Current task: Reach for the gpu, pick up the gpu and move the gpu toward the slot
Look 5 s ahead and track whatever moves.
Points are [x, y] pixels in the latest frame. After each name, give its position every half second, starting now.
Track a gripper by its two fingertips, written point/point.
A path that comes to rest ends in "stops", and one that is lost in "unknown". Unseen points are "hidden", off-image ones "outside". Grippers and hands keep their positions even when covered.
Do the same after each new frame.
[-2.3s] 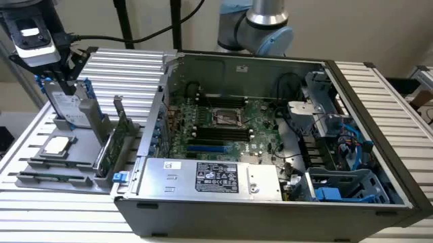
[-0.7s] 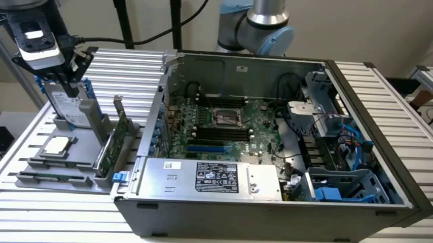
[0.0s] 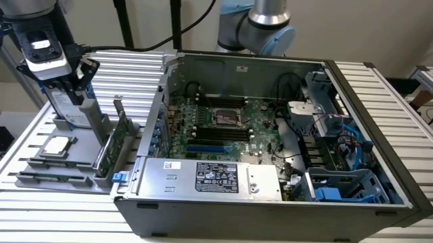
black two-finger gripper: [76, 105]/[82, 102] [80, 110]/[87, 107] [85, 114]/[92, 111] [92, 117]/[100, 114] [97, 119]/[105, 116] [98, 119]/[106, 117] [98, 119]/[105, 117] [97, 119]/[105, 116] [96, 118]/[105, 116] [95, 119]/[106, 117] [94, 122]/[107, 120]

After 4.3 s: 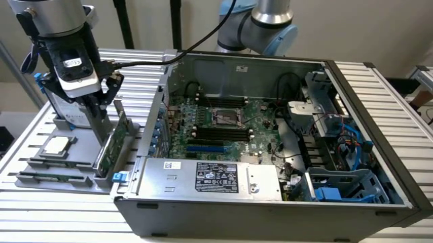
black two-finger gripper: [95, 118]/[105, 116] [95, 121]/[107, 119] [94, 124]/[108, 122] [93, 126]/[110, 124] [93, 131]/[112, 129] [94, 134]/[114, 132] [96, 138]/[115, 135] [98, 140]/[117, 137] [99, 142]/[118, 139] stops

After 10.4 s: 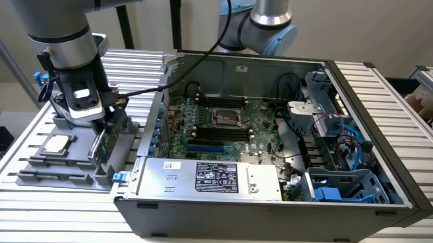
green graphics card: [108, 137] [105, 131] [103, 124] [103, 117] [102, 110] [105, 103] [111, 95] [120, 88] [131, 83] [143, 82] [156, 82]
black two-finger gripper: [98, 134]/[110, 133] [96, 126]/[108, 126] [95, 118]/[106, 117] [94, 110]/[105, 110] [93, 102]/[105, 102] [95, 93]/[108, 93] [102, 84]/[114, 84] [112, 75]/[125, 75] [124, 68]/[137, 69] [138, 68]/[151, 69] [152, 67]/[165, 68]

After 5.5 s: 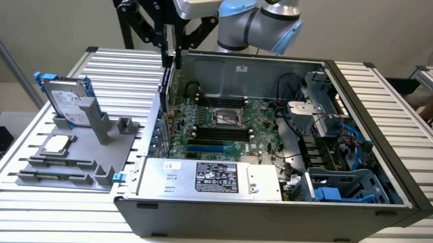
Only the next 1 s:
green graphics card: [168, 81] [183, 83] [198, 86]
black two-finger gripper: [166, 67]/[179, 68] [181, 69]/[192, 70] [195, 71]/[206, 72]

